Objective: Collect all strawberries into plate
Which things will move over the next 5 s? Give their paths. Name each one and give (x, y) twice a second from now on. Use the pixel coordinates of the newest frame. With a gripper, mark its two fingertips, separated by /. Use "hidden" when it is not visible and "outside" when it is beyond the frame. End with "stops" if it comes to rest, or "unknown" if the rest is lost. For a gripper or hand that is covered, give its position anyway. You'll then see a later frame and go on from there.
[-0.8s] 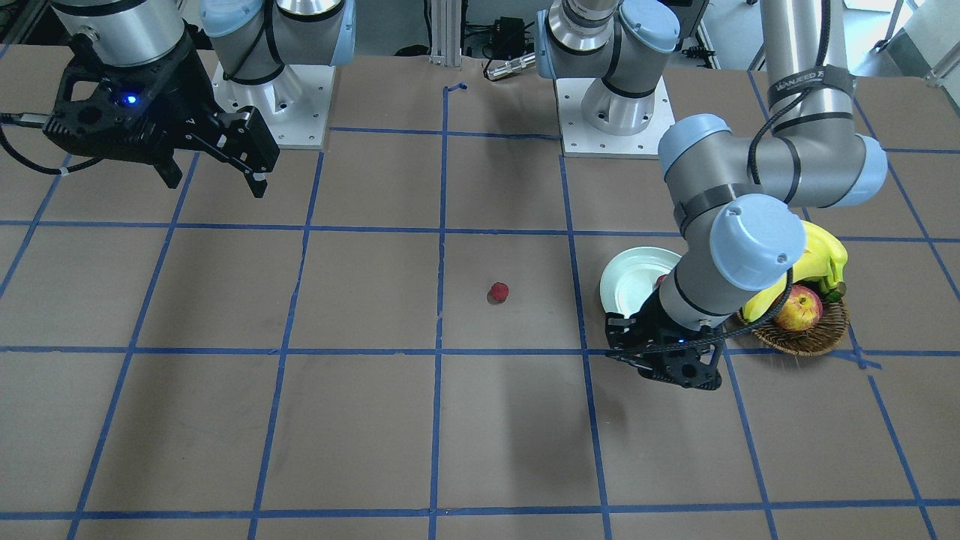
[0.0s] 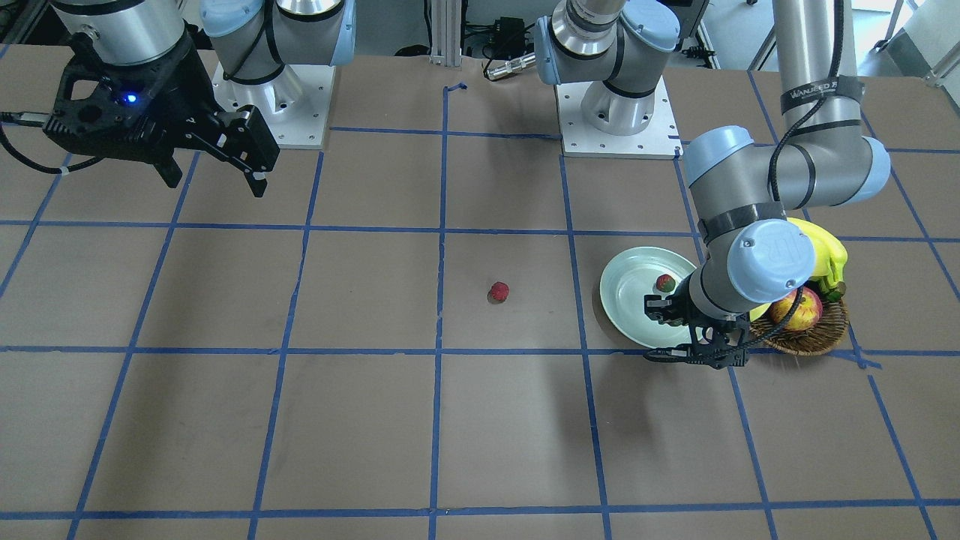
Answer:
red strawberry: (498, 293) (498, 293) (498, 293) (498, 293) (498, 293) (498, 293) (498, 293) (499, 293) (509, 303) (528, 311) (609, 308)
robot's left gripper: (680, 317)/(661, 316) (669, 309)/(651, 310) (688, 303)/(639, 312) (648, 299)/(598, 314) (563, 294)/(515, 311) (527, 286)/(481, 301) (525, 280)/(480, 296) (512, 283)/(479, 294) (503, 287)/(488, 292) (531, 308)/(514, 314) (652, 312)/(634, 318)

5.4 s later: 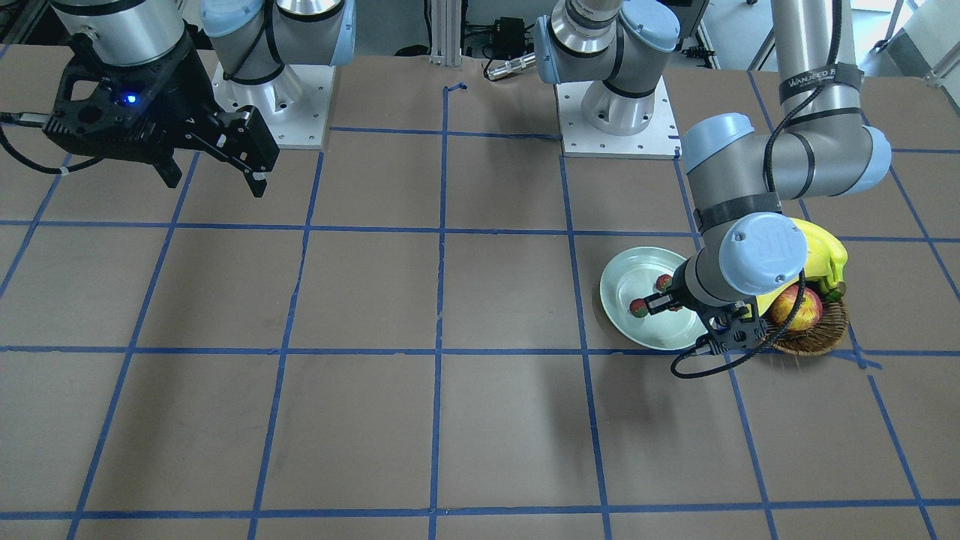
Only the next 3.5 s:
red strawberry: (674, 305) (667, 317) (661, 330) stops
robot's left gripper: (678, 294)/(661, 301) (672, 286)/(655, 293) (700, 294)/(652, 316) (728, 296)/(673, 318) (729, 266)/(664, 277) (720, 222)/(652, 225) (720, 208)/(651, 211) (716, 208)/(648, 211)

